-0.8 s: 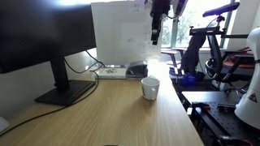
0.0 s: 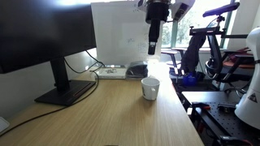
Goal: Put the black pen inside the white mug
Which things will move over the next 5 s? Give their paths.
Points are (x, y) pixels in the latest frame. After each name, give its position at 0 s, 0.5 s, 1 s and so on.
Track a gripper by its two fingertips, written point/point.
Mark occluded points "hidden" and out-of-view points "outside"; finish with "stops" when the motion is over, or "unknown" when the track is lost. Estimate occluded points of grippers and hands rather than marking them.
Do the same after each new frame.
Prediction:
black-capped marker pen: (124, 144) (124, 144) (124, 144) (124, 144) (123, 141) (112, 107) (112, 92) (114, 78) hidden (151, 73) (150, 78)
gripper: (150, 55)/(151, 55) (145, 108)/(147, 127) (130, 126)/outside (120, 138)/outside (115, 143)/outside (106, 102)/(104, 105) (105, 84)/(103, 86) (114, 73)/(111, 74) (132, 61)/(130, 62) (151, 56)/(149, 56) (153, 65)/(150, 65)

